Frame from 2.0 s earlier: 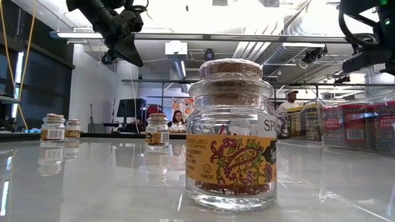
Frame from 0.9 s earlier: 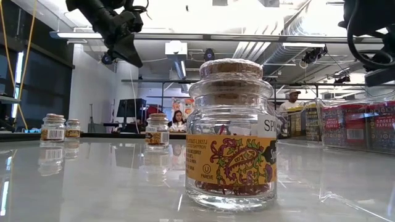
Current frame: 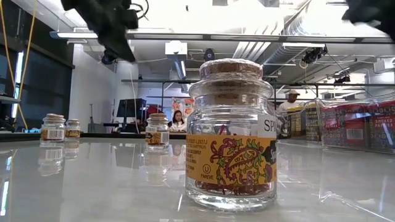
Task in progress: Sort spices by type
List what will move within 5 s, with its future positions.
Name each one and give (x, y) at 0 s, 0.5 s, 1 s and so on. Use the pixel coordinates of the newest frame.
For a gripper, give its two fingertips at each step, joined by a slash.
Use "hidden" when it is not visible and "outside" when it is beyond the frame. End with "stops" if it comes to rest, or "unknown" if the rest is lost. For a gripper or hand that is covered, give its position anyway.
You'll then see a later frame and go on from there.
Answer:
red-lidded smoked paprika tin: hidden hidden hidden hidden hidden (44, 110) (108, 120) (108, 120) (130, 121) (217, 122) (217, 122)
robot's left gripper: (135, 63)/(135, 63) outside outside outside outside (75, 80)/(75, 80) (196, 68)/(196, 68) (60, 59)/(60, 59) (106, 102)/(106, 102) (211, 66)/(211, 66) (139, 36)/(139, 36)
robot's right gripper: outside (288, 46)/(288, 46) (277, 43)/(277, 43) (281, 45)/(281, 45) (281, 46)/(281, 46) (283, 47)/(283, 47) (278, 43)/(278, 43) (272, 38)/(272, 38) (269, 36)/(269, 36) (260, 26)/(260, 26) outside/(171, 4)

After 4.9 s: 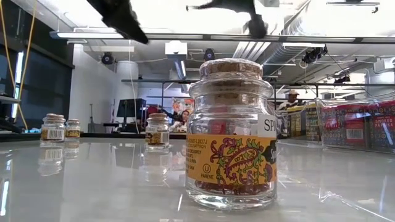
red-lidded smoked paprika tin: (217, 122) (217, 122) (217, 122) (217, 122) (217, 122) (217, 122) (217, 122) (225, 118) (235, 74) (322, 51) (378, 66)
robot's left gripper: (149, 43)/(149, 43) (122, 32)/(122, 32) (119, 36)/(119, 36) (116, 39)/(116, 39) (116, 39)/(116, 39) (116, 39)/(116, 39) (116, 40)/(116, 40) (116, 40)/(116, 40) (121, 42)/(121, 42) (122, 43)/(122, 43) (128, 39)/(128, 39)
robot's right gripper: outside/(190, 13) (178, 40)/(209, 63) (203, 77)/(241, 79) (181, 81)/(216, 86) (173, 73)/(210, 80) (185, 79)/(238, 83) (190, 110)/(240, 112) (207, 115)/(239, 113) (208, 47)/(235, 51) (325, 44)/(354, 43) (366, 76)/(394, 76)

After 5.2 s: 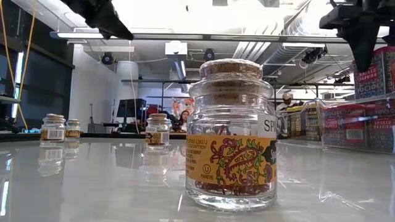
red-lidded smoked paprika tin: (378, 76) (365, 70) (368, 74) (371, 77) (376, 81) (383, 85) (379, 102) (376, 124) stops
robot's left gripper: (133, 39)/(133, 39) (135, 42)/(135, 42) (135, 42)/(135, 42) (135, 43)/(135, 43) (135, 43)/(135, 43) (135, 43)/(135, 43) (135, 43)/(135, 43) (135, 43)/(135, 43) (135, 43)/(135, 43) (131, 47)/(131, 47) (131, 47)/(131, 47)
robot's right gripper: (363, 80)/(390, 80) (348, 67)/(373, 69) (357, 78)/(384, 79) (367, 75)/(393, 75) (361, 79)/(387, 79) (376, 80)/outside (370, 97)/outside (363, 103)/outside (351, 70)/(383, 69) outside outside

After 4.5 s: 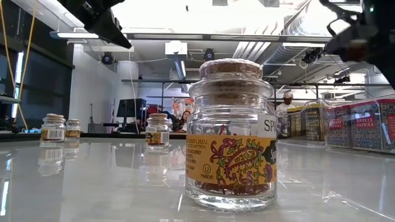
corked glass saffron jar: (157, 131) (157, 131) (157, 131) (157, 131) (157, 131) (157, 131) (157, 131) (156, 127) (158, 103) (248, 26) hidden
robot's left gripper: (131, 47)/(131, 47) (131, 47)/(131, 47) (128, 35)/(128, 35) (125, 35)/(125, 35) outside outside outside outside outside outside outside
robot's right gripper: outside outside (342, 44)/(342, 44) (202, 24)/(202, 25) (132, 29)/(144, 50) (144, 85)/(153, 95) (148, 112)/(157, 116) (152, 127)/(160, 129) (150, 97)/(157, 102) (241, 16)/(243, 33) outside

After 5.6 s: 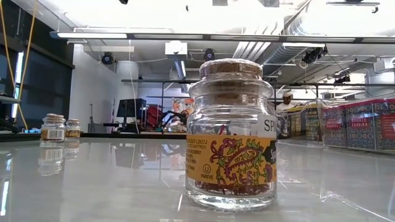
robot's left gripper: outside outside outside outside outside outside outside outside outside outside (130, 6)/(130, 6)
robot's right gripper: outside outside outside outside (233, 51)/(248, 60) (217, 98)/(229, 104) (214, 118)/(226, 118) (214, 129)/(226, 129) (216, 128)/(225, 128) (201, 69)/(208, 75) outside/(296, 0)

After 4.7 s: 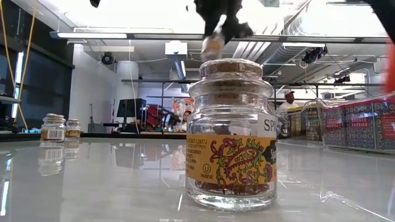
robot's left gripper: outside (131, 5)/(131, 5) outside outside outside outside outside outside outside outside (116, 18)/(116, 18)
robot's right gripper: (208, 40)/(218, 50) outside outside outside outside outside outside outside outside outside outside

